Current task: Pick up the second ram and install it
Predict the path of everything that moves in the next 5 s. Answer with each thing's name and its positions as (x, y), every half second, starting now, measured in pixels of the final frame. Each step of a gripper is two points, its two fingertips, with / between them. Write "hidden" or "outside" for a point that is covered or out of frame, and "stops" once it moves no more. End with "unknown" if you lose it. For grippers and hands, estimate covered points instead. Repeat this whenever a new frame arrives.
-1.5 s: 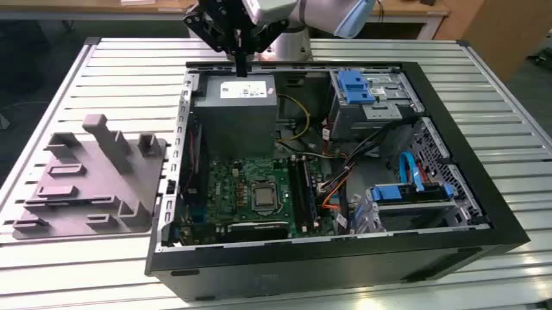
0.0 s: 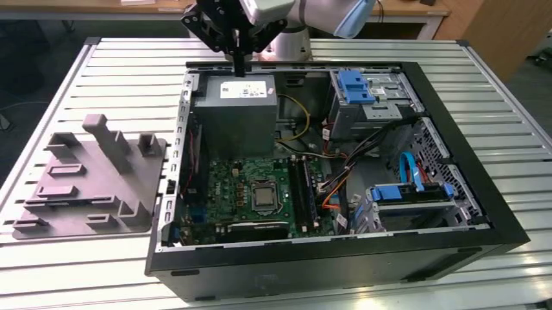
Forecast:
gripper: (242, 78)/(242, 78) (235, 78)/(235, 78) (227, 79)/(227, 79) (217, 79)/(217, 79) (206, 79)/(206, 79) (196, 80)/(196, 80) (184, 80)/(184, 80) (173, 80)/(173, 80) (162, 81)/(162, 81) (151, 81)/(151, 81) (142, 82)/(142, 82)

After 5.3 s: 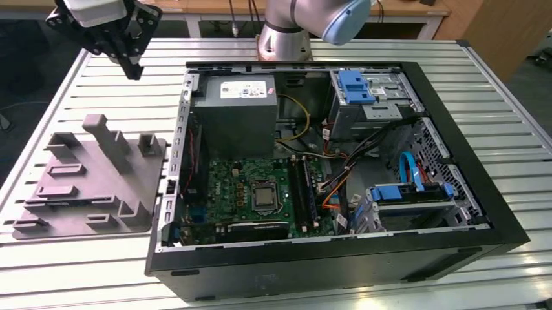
gripper: (138, 82)/(138, 82) (130, 82)/(130, 82) (122, 83)/(122, 83) (114, 83)/(114, 83) (106, 84)/(106, 84) (100, 84)/(100, 84) (91, 85)/(91, 85) (80, 86)/(80, 86) (69, 87)/(68, 87) (57, 88)/(57, 88) (52, 91)/(52, 91)

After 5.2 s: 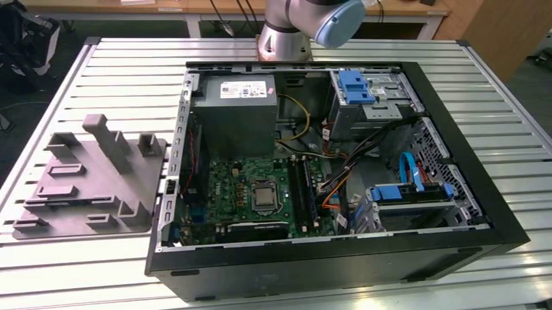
gripper: (51, 93)/(51, 93) (50, 98)/(50, 98) (48, 104)/(48, 104) (46, 110)/(46, 110) (44, 117)/(44, 117) (43, 125)/(43, 125) (42, 135)/(42, 135) (42, 143)/(42, 143) (43, 149)/(43, 149) (44, 156)/(44, 156) (44, 160)/(44, 160)

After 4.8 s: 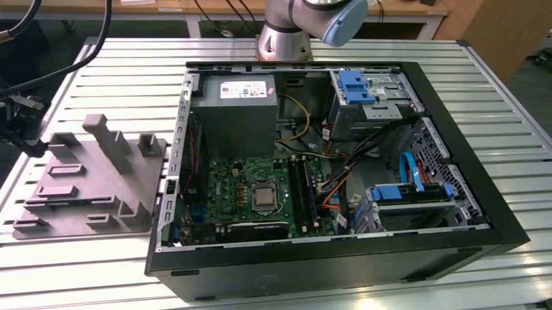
gripper: (44, 158)/(44, 158) (45, 163)/(44, 163) (46, 168)/(46, 168) (47, 172)/(47, 172) (48, 175)/(48, 175) stops

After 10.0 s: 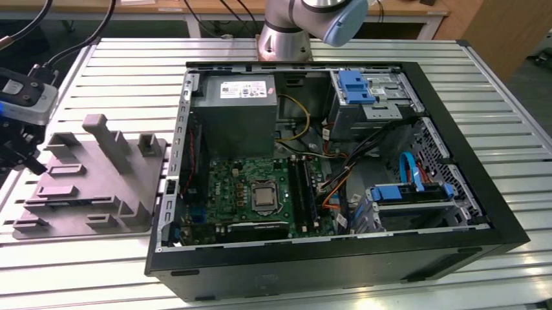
gripper: (42, 177)/(42, 177) (42, 177)/(42, 177) (41, 177)/(41, 178) (41, 178)/(41, 178) (41, 179)/(41, 179) (41, 180)/(41, 180) (42, 181)/(42, 181) (44, 183)/(44, 183) (46, 186)/(46, 186) stops

